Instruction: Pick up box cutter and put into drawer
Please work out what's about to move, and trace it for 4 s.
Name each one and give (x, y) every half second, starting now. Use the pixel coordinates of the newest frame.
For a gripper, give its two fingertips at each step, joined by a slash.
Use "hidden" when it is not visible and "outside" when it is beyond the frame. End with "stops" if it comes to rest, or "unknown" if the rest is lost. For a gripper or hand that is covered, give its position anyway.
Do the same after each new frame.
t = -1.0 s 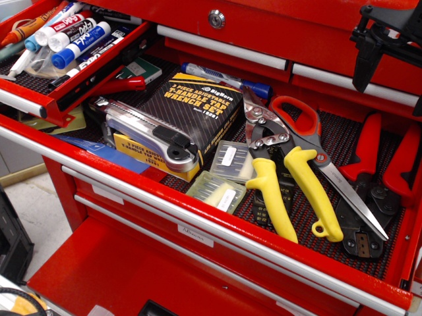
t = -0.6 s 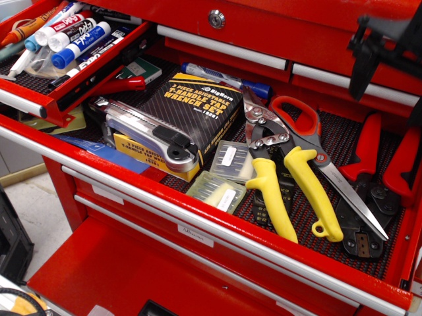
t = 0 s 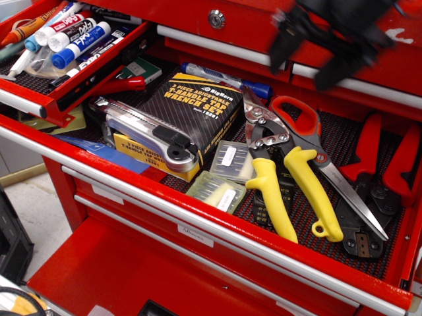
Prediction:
silver box cutter: (148, 136) (148, 136) (148, 136) (148, 136) (148, 136) (167, 124) (191, 105) (91, 24) (54, 3)
black gripper: (274, 72)/(321, 89) (192, 87)/(241, 89) (159, 132)/(206, 118) (148, 146)/(194, 128) (145, 158)/(189, 136) (171, 153)/(202, 136) (201, 136)/(235, 119) (80, 52)/(125, 47) (36, 32)/(87, 36)

